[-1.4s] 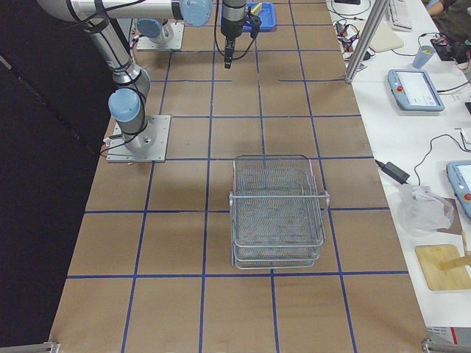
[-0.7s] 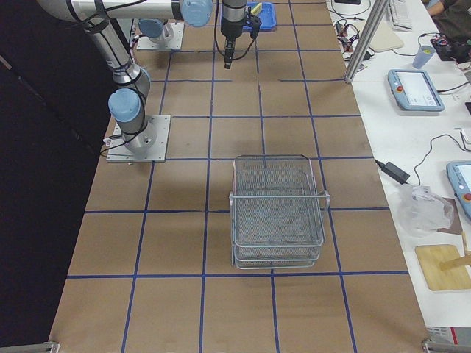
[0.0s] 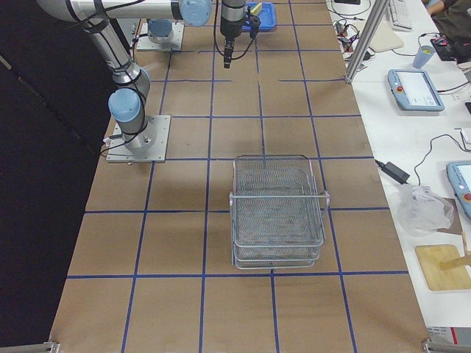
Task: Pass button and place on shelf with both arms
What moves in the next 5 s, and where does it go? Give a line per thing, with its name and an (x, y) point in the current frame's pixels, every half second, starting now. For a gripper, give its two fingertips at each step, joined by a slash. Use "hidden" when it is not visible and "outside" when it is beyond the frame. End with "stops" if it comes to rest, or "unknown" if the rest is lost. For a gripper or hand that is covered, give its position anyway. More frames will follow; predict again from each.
robot's left gripper: outside (259, 0)/(246, 4) (257, 0)/(243, 3) (257, 4)/(243, 6) (258, 6)/(244, 8) (258, 9)/(244, 10) (258, 16)/(244, 14) (259, 19)/(245, 17) (261, 20)/(247, 19) (261, 21)/(248, 20) (258, 21)/(252, 21)

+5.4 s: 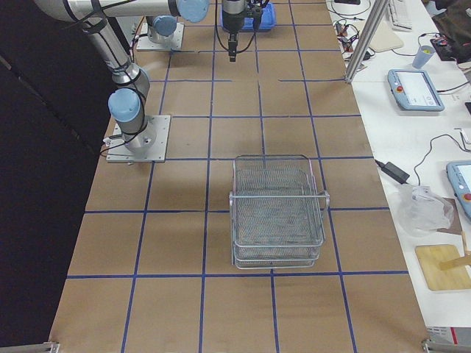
robot's left gripper: (261, 16)/(256, 16) (270, 21)/(264, 21) (274, 34)/(268, 34) (272, 42)/(265, 42) (266, 41)/(259, 41) (266, 39)/(258, 40) stops
robot's right gripper: (235, 47)/(233, 62) (233, 48)/(238, 63) (232, 48)/(246, 61) (233, 47)/(250, 59) (245, 50)/(264, 58) (253, 48)/(273, 56) (254, 40)/(275, 45) (252, 36)/(274, 39) (249, 37)/(271, 41) stops

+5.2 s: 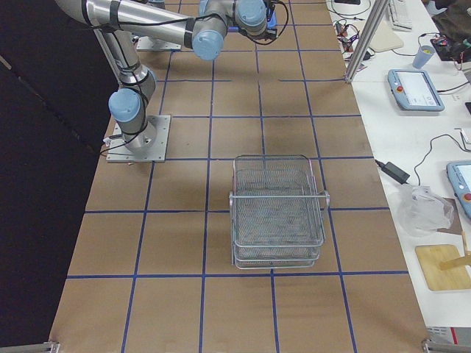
blue and red push button: hidden hidden hidden hidden (266, 59) (265, 88) (265, 117) (267, 143) (271, 153) (273, 160) (271, 162)
robot's left gripper: (265, 36)/(257, 37) (266, 36)/(258, 37) (272, 31)/(254, 34) (273, 24)/(253, 29) (263, 9)/(248, 15) outside outside outside stops
robot's right gripper: (253, 37)/(267, 39) (255, 37)/(265, 39) (255, 38)/(265, 39) (256, 42)/(265, 44) (262, 59)/(272, 61) (261, 92)/(271, 95) (257, 120)/(267, 124) (262, 150)/(272, 155) (266, 159)/(275, 164) (267, 162)/(276, 167) (265, 164)/(276, 170)

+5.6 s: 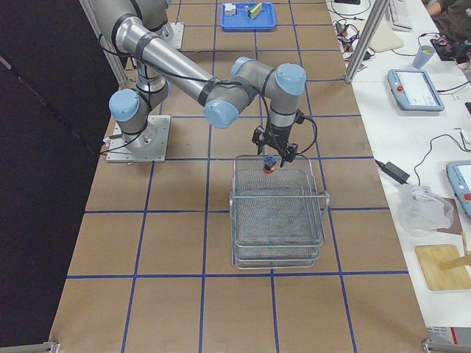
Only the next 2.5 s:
robot's right gripper: (259, 155)/(280, 167) (250, 118)/(264, 135) (243, 70)/(247, 87) (233, 48)/(230, 63) (228, 44)/(224, 58) (231, 49)/(226, 63)

